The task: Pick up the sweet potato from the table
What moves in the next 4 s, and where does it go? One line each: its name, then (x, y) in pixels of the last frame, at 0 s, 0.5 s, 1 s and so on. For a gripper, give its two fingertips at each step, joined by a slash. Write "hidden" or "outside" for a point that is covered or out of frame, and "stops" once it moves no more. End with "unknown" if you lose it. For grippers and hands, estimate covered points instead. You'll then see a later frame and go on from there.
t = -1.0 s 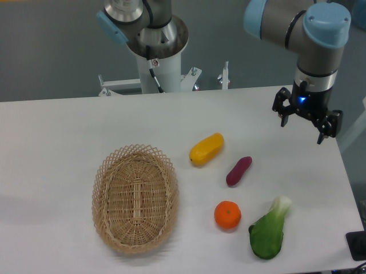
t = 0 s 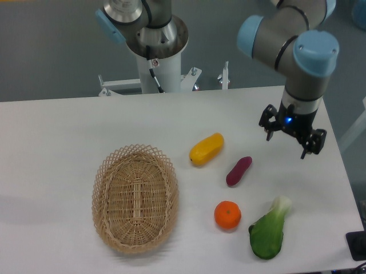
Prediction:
purple sweet potato: (239, 171) (239, 171) (239, 171) (239, 171) (238, 171) (238, 171) (244, 172) (249, 174) (238, 178)
gripper: (303, 154)/(271, 138) (292, 164)/(262, 147) (284, 169)/(257, 154) (263, 173)/(238, 157) (253, 169)/(229, 153) (247, 168)/(238, 162) (250, 168)/(245, 165) (259, 168)/(253, 166) (243, 174)/(236, 172)

